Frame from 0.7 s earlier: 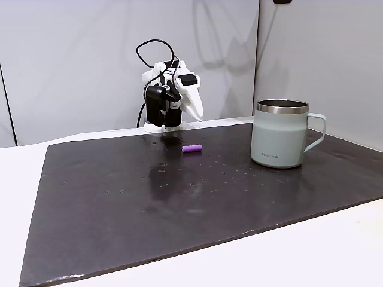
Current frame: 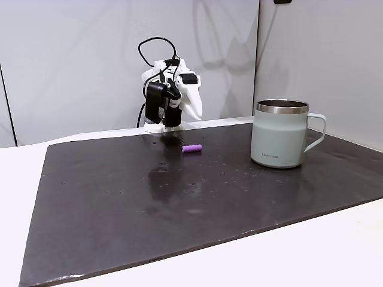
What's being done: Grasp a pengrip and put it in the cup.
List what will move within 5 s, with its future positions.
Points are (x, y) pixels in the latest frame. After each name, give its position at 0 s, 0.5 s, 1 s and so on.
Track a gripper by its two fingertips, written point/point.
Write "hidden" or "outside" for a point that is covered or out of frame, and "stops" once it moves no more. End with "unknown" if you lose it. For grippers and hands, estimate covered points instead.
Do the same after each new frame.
purple pen grip: (192, 148) (192, 148) (192, 148) (192, 148) (192, 148) (193, 149) (192, 122) (193, 83) (217, 67) (240, 68) hidden
white robot gripper: (200, 117)/(199, 120) (194, 112)/(192, 114) (187, 107)/(186, 108) (187, 133)/(186, 130) (194, 152)/(190, 145) (196, 153)/(193, 148) (195, 125)/(193, 121) (197, 84)/(194, 83) (221, 68)/(218, 67) (255, 67)/(246, 70) (283, 63)/(261, 76)

